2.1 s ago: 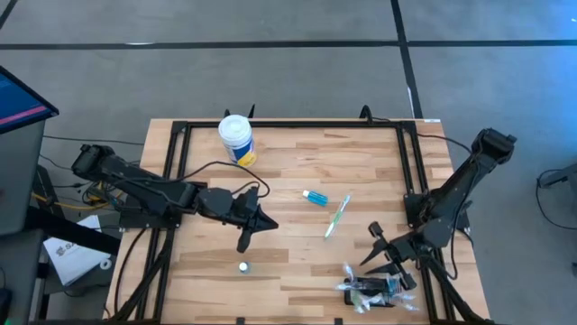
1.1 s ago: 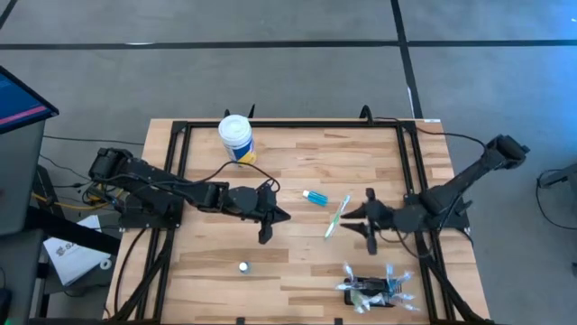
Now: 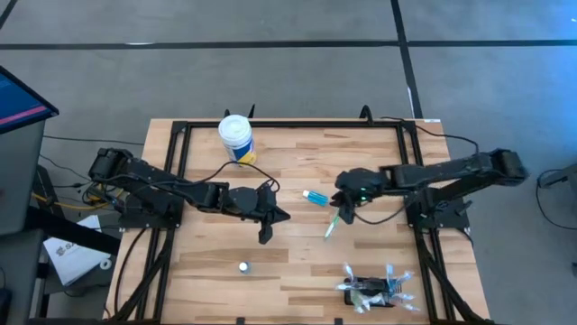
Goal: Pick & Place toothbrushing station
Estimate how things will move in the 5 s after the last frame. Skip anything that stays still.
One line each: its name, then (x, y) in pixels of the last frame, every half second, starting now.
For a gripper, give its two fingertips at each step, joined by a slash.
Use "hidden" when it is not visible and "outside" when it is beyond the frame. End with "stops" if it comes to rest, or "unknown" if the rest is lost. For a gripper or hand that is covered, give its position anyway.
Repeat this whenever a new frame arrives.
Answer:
small blue mouthwash bottle: (316, 198) (316, 198) (316, 198) (316, 198) (316, 198) (316, 197) (320, 194) (327, 193) stops
robot's left gripper: (290, 216)/(290, 217) (283, 219)/(283, 219) (283, 222)/(283, 223) (282, 225)/(282, 226) stops
robot's right gripper: (331, 204)/(333, 200) (313, 198)/(315, 193) (307, 193)/(308, 189) (306, 194)/(308, 189) (304, 194)/(305, 190) (304, 195)/(305, 190) (305, 198)/(307, 193) (307, 198)/(308, 193) (313, 197)/(313, 193) (316, 198)/(317, 191) (318, 197)/(319, 188)

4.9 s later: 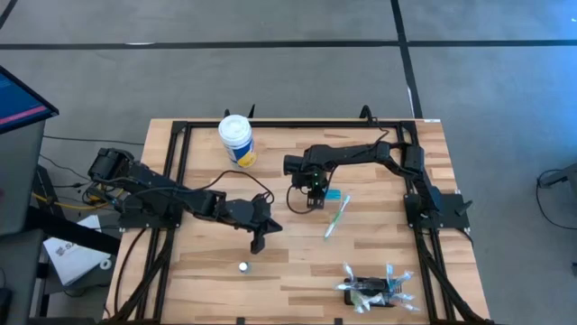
small blue mouthwash bottle: (328, 194) (328, 194) (329, 194) (331, 195) (331, 195) (328, 193) (325, 191) (325, 202) (326, 213) (340, 224) (353, 234)
robot's right gripper: (318, 197)/(319, 189) (317, 196)/(318, 188) (318, 197)/(318, 189) (320, 199)/(321, 191) (321, 197)/(322, 190) (321, 195)/(322, 191) (312, 193)/(313, 189) (309, 197)/(309, 192) (318, 217)/(316, 211) (336, 233)/(334, 227) (350, 244)/(347, 238)

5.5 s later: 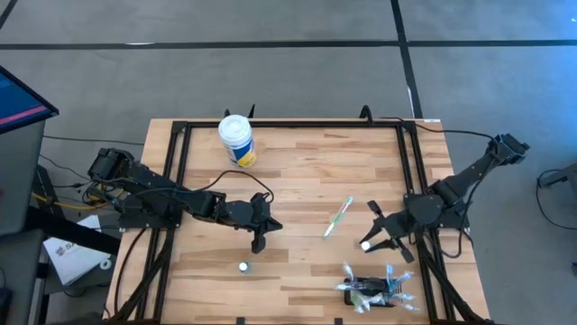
small blue mouthwash bottle: (367, 245) (375, 253) (383, 262) (388, 273) (388, 285) (385, 292) stops
robot's right gripper: (364, 251)/(361, 245) (377, 259)/(373, 254) (389, 271)/(384, 267) (390, 279)/(384, 275) (391, 292)/(385, 289) (389, 300)/(383, 297) (386, 305)/(380, 302) (386, 307)/(380, 304) (384, 306)/(378, 303) (385, 305)/(379, 303) (385, 300)/(379, 297)

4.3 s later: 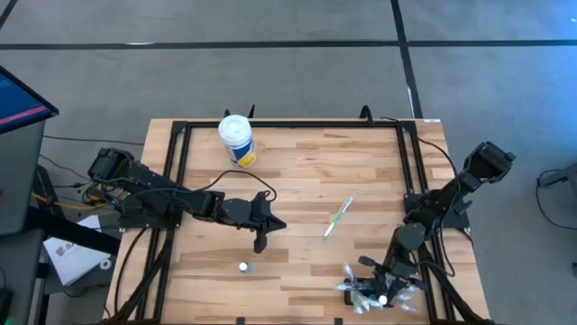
small blue mouthwash bottle: (381, 296) (383, 293) (380, 293) (378, 292) (375, 292) (373, 291) stops
robot's left gripper: (286, 225)/(286, 226) (286, 225)/(286, 226) (286, 225)/(286, 226) (286, 225)/(286, 226) (286, 225)/(286, 226) (286, 225)/(286, 226) (286, 225)/(286, 226) (286, 225)/(286, 226) (286, 225)/(286, 226) (286, 226)/(286, 227) (281, 241)/(280, 242)
robot's right gripper: (385, 306)/(379, 303) (387, 302)/(381, 299) (383, 301)/(377, 298) (383, 301)/(377, 298) (383, 302)/(376, 298) (384, 302)/(374, 297) (381, 300)/(377, 298) (382, 296)/(378, 294) (386, 291)/(382, 289) (376, 271)/(372, 268) (348, 229)/(346, 225)

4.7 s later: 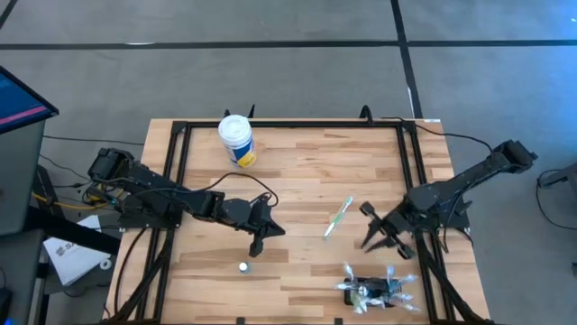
small blue mouthwash bottle: (244, 267) (244, 267) (244, 267) (244, 267) (244, 267) (244, 267) (244, 267) (247, 266) (254, 265) (261, 264) (283, 263)
robot's left gripper: (285, 232)/(285, 233) (276, 249)/(276, 249) (257, 254)/(256, 255) (248, 263)/(248, 266) (246, 258)/(244, 271) (247, 260)/(245, 273) (247, 260)/(245, 271) (247, 261)/(246, 267) (248, 260)/(247, 265) (263, 256)/(263, 262) (277, 252)/(276, 257)
robot's right gripper: (365, 255)/(362, 251) (343, 219)/(341, 216) (337, 211)/(336, 208) (337, 209)/(336, 205) (337, 209)/(336, 205) (337, 209)/(336, 205) (337, 209)/(336, 205) (337, 209)/(336, 205) (337, 209)/(336, 206) (337, 209)/(336, 206) (335, 204)/(334, 200)

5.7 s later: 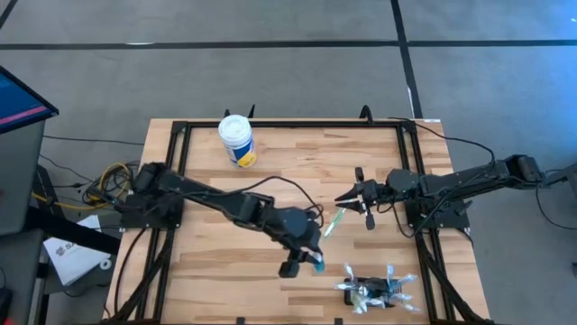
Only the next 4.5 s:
small blue mouthwash bottle: (318, 262) (333, 266) (347, 271) (356, 273) (362, 276) (369, 281) (373, 287) (374, 288) (373, 290) (371, 293)
robot's left gripper: (320, 257)/(318, 263) (338, 266)/(335, 272) (352, 272)/(349, 278) (360, 269)/(357, 275) (364, 272)/(361, 278) (370, 275)/(367, 281) (374, 280)/(371, 286) (375, 285)/(372, 290) (374, 287)/(370, 293) (373, 291)/(368, 297)

